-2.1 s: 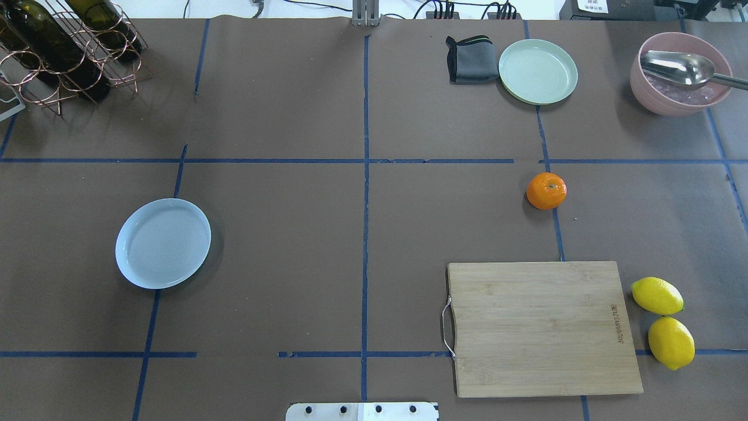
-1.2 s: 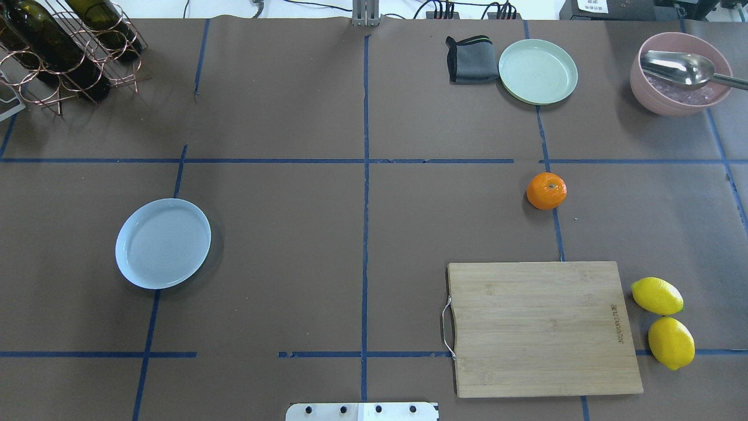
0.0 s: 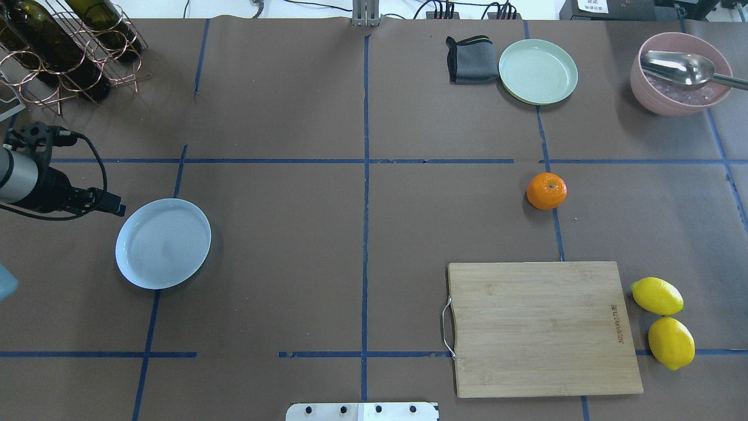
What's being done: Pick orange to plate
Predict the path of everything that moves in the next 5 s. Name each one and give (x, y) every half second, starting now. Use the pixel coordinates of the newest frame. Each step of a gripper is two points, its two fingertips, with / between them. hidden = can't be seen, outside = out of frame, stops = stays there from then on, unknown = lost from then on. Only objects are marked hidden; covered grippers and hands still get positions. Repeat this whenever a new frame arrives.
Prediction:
light blue plate: (162, 243) (162, 243) (164, 242) (194, 227) (285, 200) (354, 202) (368, 213) stops
robot's left gripper: (80, 207)/(120, 210) (102, 227)/(141, 229) (114, 233)/(137, 234) (141, 230)/(143, 230) (240, 198)/(242, 198) (316, 216)/(317, 216) (324, 223)/(325, 223) (323, 226)/(335, 221) (313, 206)/(336, 195) (310, 198)/(333, 187) (309, 198)/(333, 187)
robot's right gripper: outside outside outside outside outside outside outside (703, 158)/(737, 150) (608, 171)/(645, 173) (554, 180)/(594, 185) (539, 189)/(580, 191)

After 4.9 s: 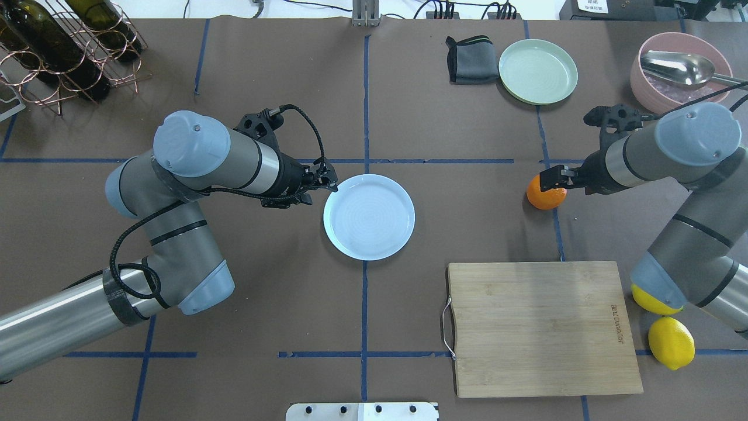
orange: (546, 191) (546, 191) (546, 191) (546, 191) (546, 191) (529, 180) (458, 186) (403, 204) (372, 216) stops
robot's left gripper: (309, 198)/(333, 186) (309, 198)/(333, 187) (309, 199)/(333, 186) (310, 198)/(334, 186) (311, 197)/(335, 185) (307, 191)/(332, 178) (244, 175)/(269, 163) (173, 168)/(199, 160) stops
robot's right gripper: (542, 187)/(583, 190) (531, 193)/(571, 194) (528, 193)/(569, 194) (526, 193)/(566, 194) (523, 193)/(563, 194) (515, 188)/(547, 188) (444, 181)/(478, 185) (367, 209)/(401, 217) (355, 215)/(389, 222) stops

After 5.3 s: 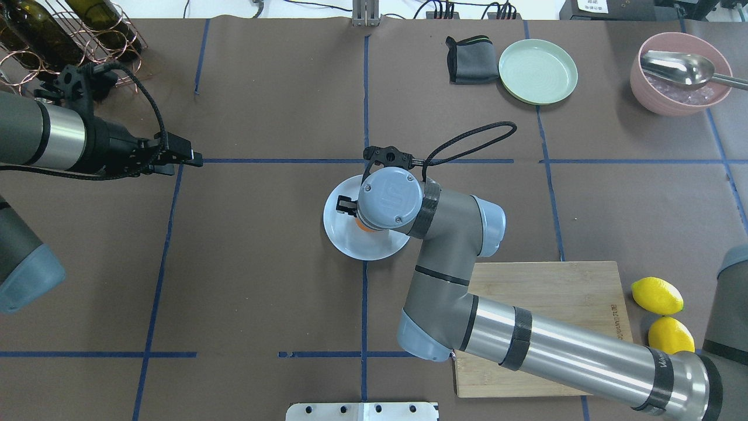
robot's left gripper: (173, 168)/(200, 161) (172, 167)/(199, 160) (166, 168)/(193, 160) (109, 169)/(137, 168) outside/(10, 157) outside outside outside outside outside outside
robot's right gripper: (355, 212)/(388, 219) (347, 208)/(388, 217) (367, 197)/(411, 207) (462, 171)/(512, 178) (615, 134)/(664, 129) (743, 118)/outside outside outside (740, 137)/outside outside outside

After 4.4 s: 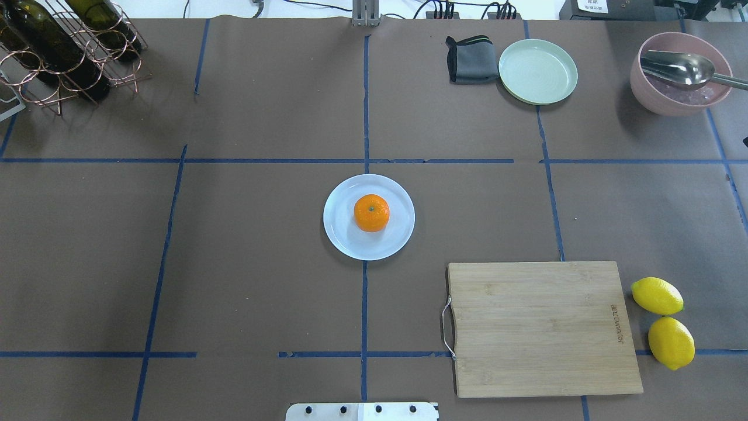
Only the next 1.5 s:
robot's right gripper: (747, 146)/outside outside outside outside

